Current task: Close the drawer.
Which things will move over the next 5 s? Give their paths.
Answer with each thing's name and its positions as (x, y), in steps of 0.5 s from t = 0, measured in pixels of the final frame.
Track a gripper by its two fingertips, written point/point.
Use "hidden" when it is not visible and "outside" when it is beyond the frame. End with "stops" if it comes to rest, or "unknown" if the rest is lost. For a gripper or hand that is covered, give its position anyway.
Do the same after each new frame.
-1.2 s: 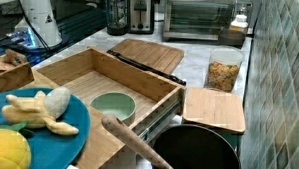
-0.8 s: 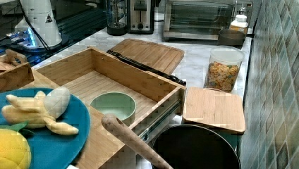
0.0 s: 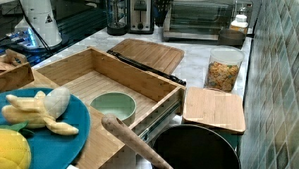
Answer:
wooden drawer with black handle: (114, 90) (114, 90) (114, 90) (114, 90) (114, 90) (114, 90) (114, 90) (99, 99) (79, 112) (57, 127) (57, 127)
robot gripper: (157, 26)/(161, 27) (160, 38)/(164, 39) (163, 50)/(167, 51) (165, 60)/(169, 61) (162, 64)/(166, 65) (159, 69)/(163, 70) (156, 73)/(160, 74) (140, 80)/(144, 82) (120, 92)/(124, 93) (99, 106)/(103, 107) (98, 106)/(103, 107)

